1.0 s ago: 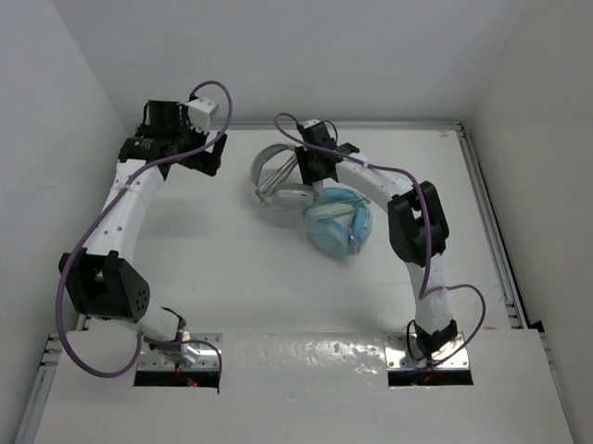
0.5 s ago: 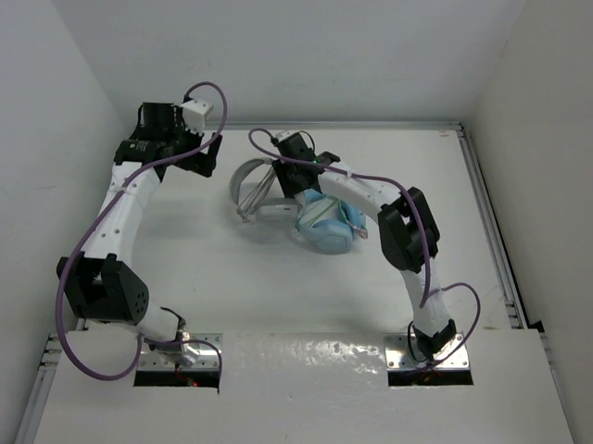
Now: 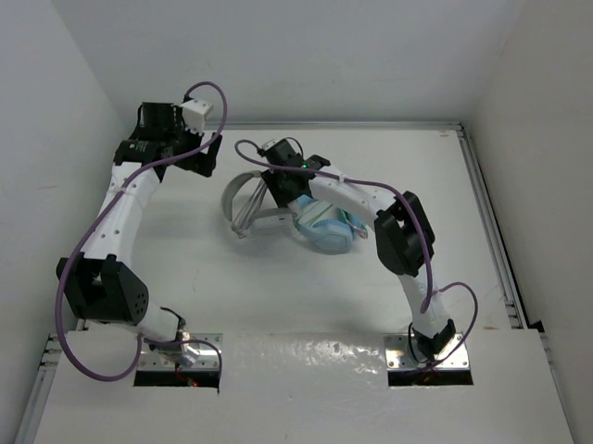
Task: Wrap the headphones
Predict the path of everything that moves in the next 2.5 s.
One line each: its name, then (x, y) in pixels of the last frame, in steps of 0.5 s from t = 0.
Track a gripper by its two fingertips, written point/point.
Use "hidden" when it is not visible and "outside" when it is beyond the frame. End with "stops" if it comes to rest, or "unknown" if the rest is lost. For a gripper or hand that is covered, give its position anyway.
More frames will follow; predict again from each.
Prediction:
white-grey headphones: (257, 204) (251, 224) (246, 238) stops
robot's left gripper: (183, 151)/(215, 164) (180, 149)/(212, 163) (178, 152)/(210, 165) (178, 155)/(210, 168) (163, 172)/(196, 181) (151, 195)/(183, 194)
robot's right gripper: (280, 200)/(291, 194) (272, 215)/(283, 208) (265, 236)/(276, 229) (255, 233)/(281, 215) (355, 175)/(385, 176) (419, 198)/(447, 215)

